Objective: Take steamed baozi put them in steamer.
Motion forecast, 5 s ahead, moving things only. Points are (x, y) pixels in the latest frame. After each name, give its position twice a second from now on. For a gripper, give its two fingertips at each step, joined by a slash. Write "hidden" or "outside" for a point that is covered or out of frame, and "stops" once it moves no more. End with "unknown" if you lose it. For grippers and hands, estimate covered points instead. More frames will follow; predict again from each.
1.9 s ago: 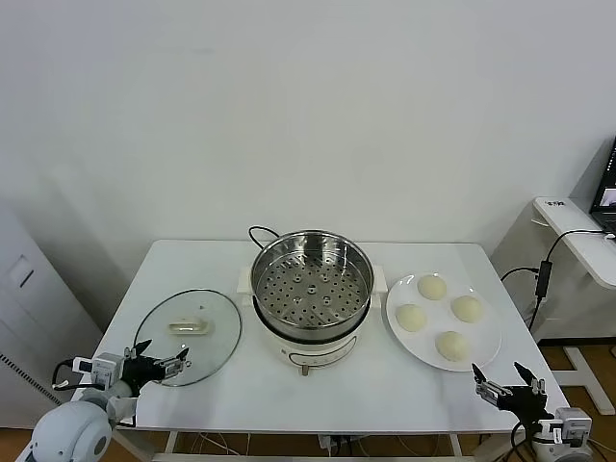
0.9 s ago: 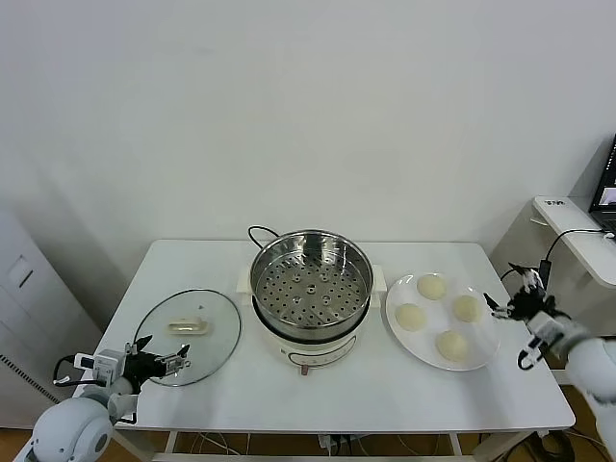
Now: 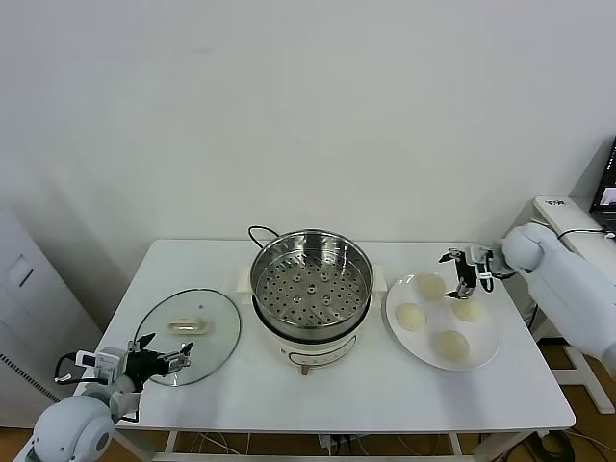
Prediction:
white steamed bun: (431, 286) (431, 286) (429, 285) (398, 261) (366, 237) (331, 221) (317, 250) (315, 262) stops
robot's right gripper: (440, 264)/(445, 295) (435, 267)/(441, 297) (431, 275)/(434, 296) (429, 263)/(432, 278) (374, 209)/(383, 225) (314, 222)/(330, 232) (304, 254)/(322, 259) (300, 259)/(328, 267) (322, 236)/(354, 251) (380, 243)/(405, 271) (405, 275)/(419, 305)

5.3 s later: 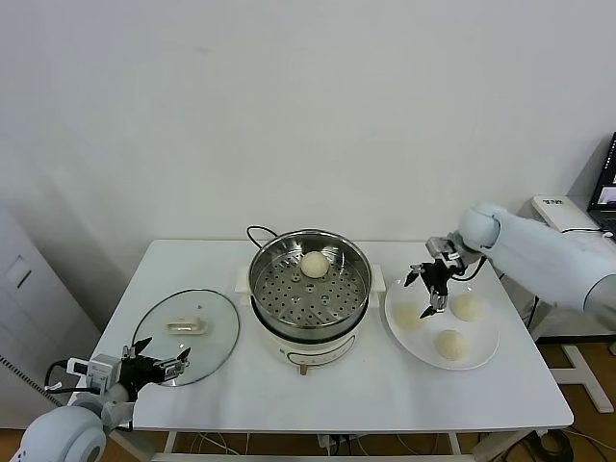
white steamed bun: (410, 317) (409, 316) (408, 315) (412, 283) (367, 242) (313, 258) (288, 277) (282, 284) stops
robot's right gripper: (408, 291)/(420, 321) (409, 302)/(417, 329) (408, 307)/(412, 323) (406, 266)/(410, 284) (356, 236)/(358, 255) (308, 255)/(307, 273) (289, 274)/(286, 293) (286, 277)/(282, 297) (310, 250)/(307, 282) (399, 255)/(406, 288) (438, 293)/(450, 327)

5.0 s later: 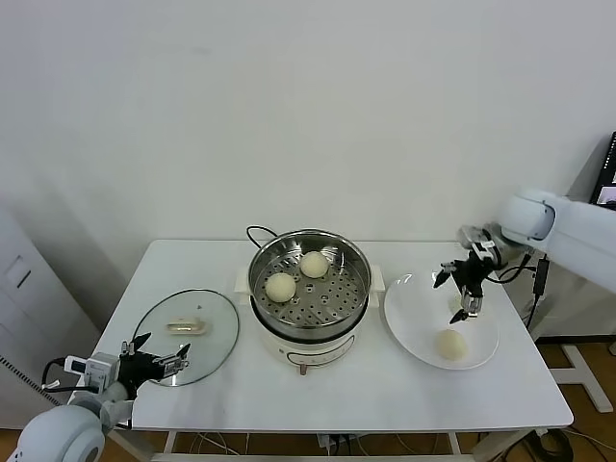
white steamed bun: (451, 345) (451, 345) (451, 345) (449, 331) (421, 284) (359, 254) (311, 277) (309, 303) (307, 306) (305, 310) (304, 313)
robot's right gripper: (438, 293)/(450, 327) (441, 317)/(455, 349) (444, 330)/(457, 358) (451, 334)/(458, 349) (410, 261)/(419, 276) (333, 243)/(348, 255) (300, 281)/(319, 287) (297, 309)/(316, 310) (290, 310)/(326, 312) (339, 248)/(373, 262) (431, 233)/(453, 262)

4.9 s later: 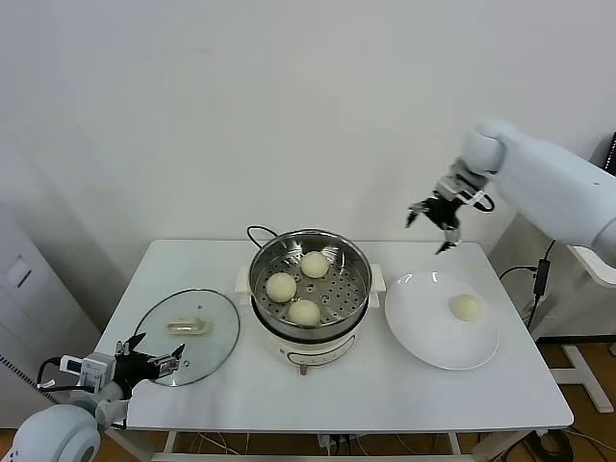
white steamed bun: (466, 307) (466, 307) (466, 307) (466, 307) (464, 305) (456, 285) (425, 250) (378, 243) (348, 260) (339, 277) (336, 289)
robot's right gripper: (417, 230)/(441, 257) (457, 258)/(471, 288) (469, 282)/(480, 312) (468, 294)/(477, 323) (464, 297)/(467, 315) (461, 280)/(464, 296) (424, 236)/(426, 255) (375, 237)/(373, 256) (353, 256)/(350, 275) (342, 274)/(338, 292) (343, 273)/(335, 304)

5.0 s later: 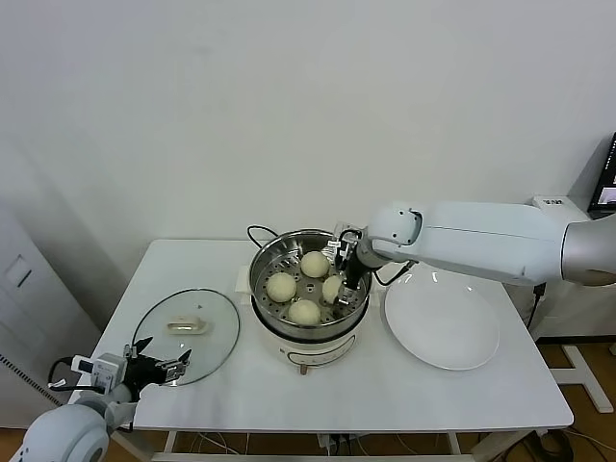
glass lid with cream handle: (187, 337) (187, 337) (187, 337) (187, 337) (187, 337) (187, 337) (186, 337) (184, 336) (179, 330) (171, 304) (195, 277)
robot's left gripper: (153, 338)/(190, 349) (152, 338)/(190, 349) (144, 330)/(182, 340) (135, 315)/(172, 331) (145, 304)/(169, 330) (171, 314)/(181, 338) (180, 306)/(185, 328) (184, 303)/(187, 318) (181, 306)/(181, 308) (164, 276)/(165, 278) (188, 246)/(189, 247)
robot's right gripper: (343, 273)/(335, 304) (341, 242)/(329, 273) (364, 190)/(341, 212) (426, 191)/(394, 201) (476, 244)/(441, 246) (486, 273)/(451, 272) (488, 285)/(453, 284) (491, 291)/(456, 290) (496, 287)/(461, 286) (494, 284)/(459, 283) (492, 282)/(457, 282)

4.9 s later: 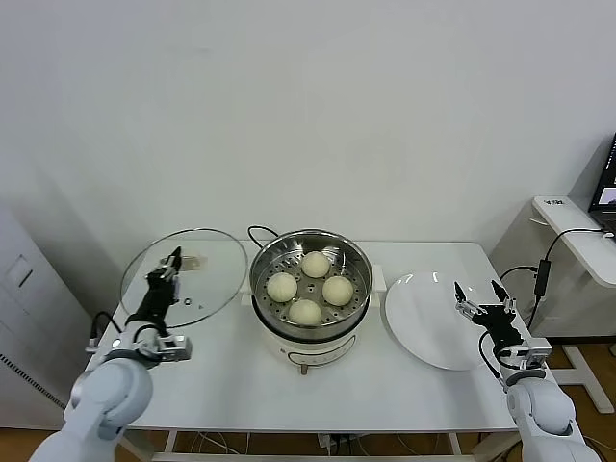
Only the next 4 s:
glass lid with cream handle: (184, 278) (240, 271) (285, 270) (304, 275) (311, 277) stops
robot's left gripper: (179, 249)/(179, 250) (236, 239)/(236, 241) (283, 239)/(283, 240) (305, 244)/(305, 246) (313, 249)/(313, 250) (309, 249)/(309, 253) (298, 251)/(309, 278) (215, 233)/(251, 253) (168, 262)/(203, 270)

